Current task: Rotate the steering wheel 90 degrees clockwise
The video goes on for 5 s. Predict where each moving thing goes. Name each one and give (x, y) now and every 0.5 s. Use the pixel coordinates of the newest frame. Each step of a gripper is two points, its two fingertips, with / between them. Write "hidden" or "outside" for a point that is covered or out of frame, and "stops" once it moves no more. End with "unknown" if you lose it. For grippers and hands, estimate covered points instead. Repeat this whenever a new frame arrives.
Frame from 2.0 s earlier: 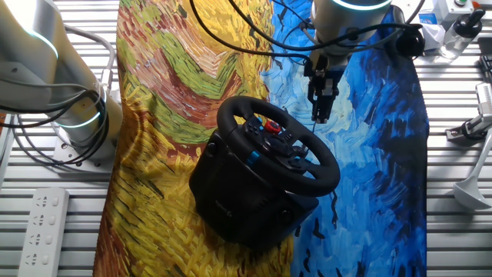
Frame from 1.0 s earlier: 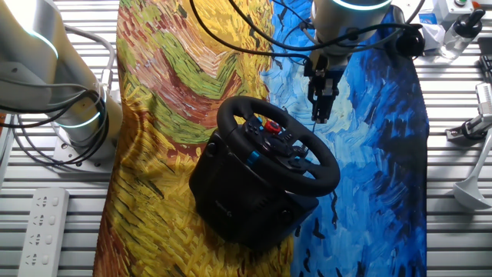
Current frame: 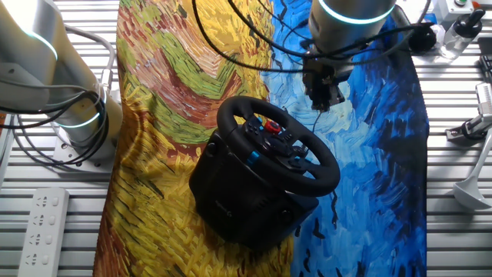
gripper: (309, 94)/(316, 107) (312, 100)/(312, 100) (313, 101)/(313, 101) (313, 103)/(313, 103) (313, 104)/(313, 104) (316, 106)/(316, 106) (316, 108)/(316, 108) (316, 117)/(316, 117) (320, 127)/(320, 127) (322, 138)/(322, 138) (326, 151)/(326, 151)

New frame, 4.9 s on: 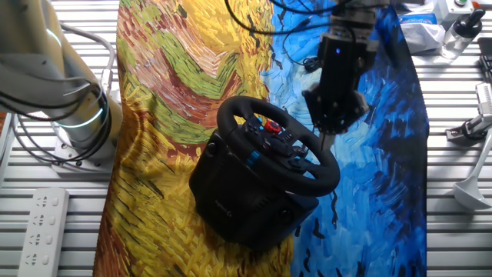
gripper: (327, 150)/(327, 150) (329, 159)/(329, 159) (333, 162)/(333, 162) (336, 160)/(336, 160) (338, 158)/(338, 158) (334, 158)/(334, 158) (343, 159)/(343, 159) (335, 161)/(343, 168) (331, 163)/(340, 170) (331, 163)/(340, 170) (343, 160)/(352, 167)

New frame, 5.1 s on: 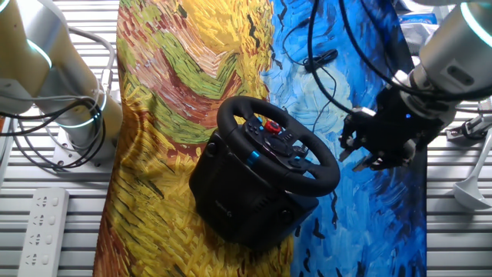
gripper: (344, 159)/(352, 166) (339, 156)/(356, 169) (340, 156)/(357, 170) (335, 159)/(352, 173) (317, 166)/(333, 182) (310, 165)/(325, 182) (310, 164)/(326, 179) (305, 160)/(324, 172) (302, 156)/(323, 163) (301, 152)/(321, 156) (305, 151)/(325, 157)

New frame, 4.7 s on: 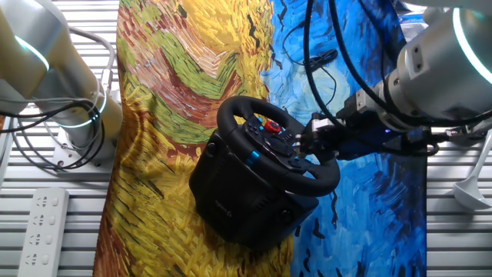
gripper: (302, 153)/(322, 157) (307, 150)/(328, 156) (310, 148)/(330, 158) (315, 156)/(335, 167) (315, 166)/(336, 176) (318, 169)/(338, 180) (322, 171)/(341, 182) (323, 174)/(343, 184) (320, 176)/(339, 186) (316, 179)/(335, 189) (315, 182)/(334, 191)

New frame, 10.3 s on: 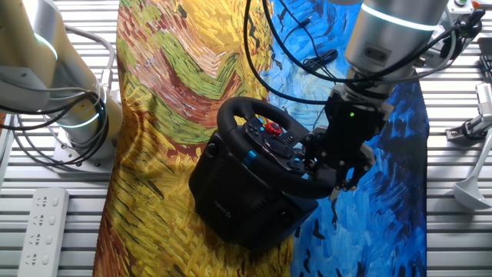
gripper: (315, 188)/(329, 196) (313, 187)/(332, 197) (313, 185)/(332, 196) (311, 177)/(338, 194) (315, 167)/(344, 186) (312, 155)/(342, 171) (305, 145)/(332, 160) (284, 139)/(309, 151) (272, 136)/(296, 147) (272, 133)/(294, 147) (273, 129)/(295, 147)

